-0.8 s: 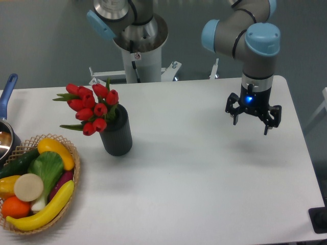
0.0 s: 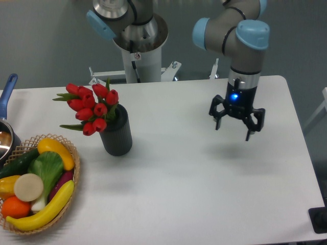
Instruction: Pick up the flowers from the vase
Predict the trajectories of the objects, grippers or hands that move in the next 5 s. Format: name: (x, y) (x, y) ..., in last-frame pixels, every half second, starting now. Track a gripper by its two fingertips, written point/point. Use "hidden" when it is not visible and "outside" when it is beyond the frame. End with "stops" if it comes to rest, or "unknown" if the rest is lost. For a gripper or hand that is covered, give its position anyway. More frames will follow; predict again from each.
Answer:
red tulip bouquet: (93, 109) (93, 109) (93, 109) (92, 106) (92, 105) (92, 108) (95, 109) (101, 103) (111, 89) (149, 78) (192, 78)
gripper: (246, 139)/(218, 129) (200, 135)/(174, 122) (154, 123)/(130, 106) (127, 109)/(105, 91) (124, 111)/(103, 93) (109, 118)/(96, 104) (107, 113)/(107, 113) (107, 106)/(107, 106) (112, 94)/(112, 94) (141, 80)/(141, 80) (204, 96)/(204, 96)

